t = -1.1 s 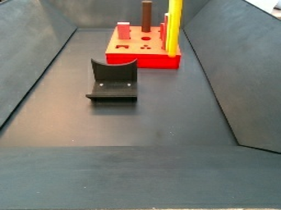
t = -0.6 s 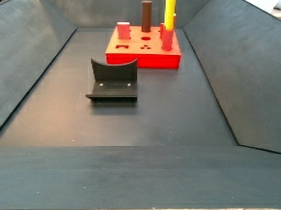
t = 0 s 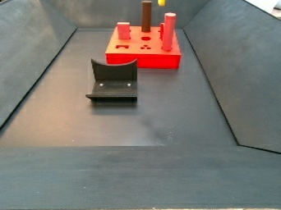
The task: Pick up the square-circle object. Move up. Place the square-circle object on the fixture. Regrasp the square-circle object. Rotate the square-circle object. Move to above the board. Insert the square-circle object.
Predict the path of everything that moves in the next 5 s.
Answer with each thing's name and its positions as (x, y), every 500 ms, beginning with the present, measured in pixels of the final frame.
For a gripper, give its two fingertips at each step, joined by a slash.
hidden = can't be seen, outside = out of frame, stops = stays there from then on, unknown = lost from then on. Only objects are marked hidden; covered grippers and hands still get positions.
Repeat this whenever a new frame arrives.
yellow square-circle object: (162, 3) hidden hidden hidden hidden (160, 4) (161, 8) (162, 12) (163, 14) stops
gripper: outside outside outside outside outside outside outside outside outside stops

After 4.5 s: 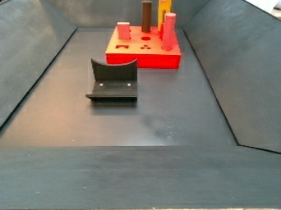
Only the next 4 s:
yellow square-circle object: (164, 14) (164, 15) (164, 15) (163, 15) (163, 15) (164, 15) (162, 16) (162, 19) (162, 20)
gripper: outside/(163, 0) outside/(161, 1) outside/(163, 1) outside/(161, 1) outside/(162, 2) (162, 3)/(162, 6) (160, 7)/(160, 10) (159, 13)/(160, 16) (160, 14)/(160, 18)

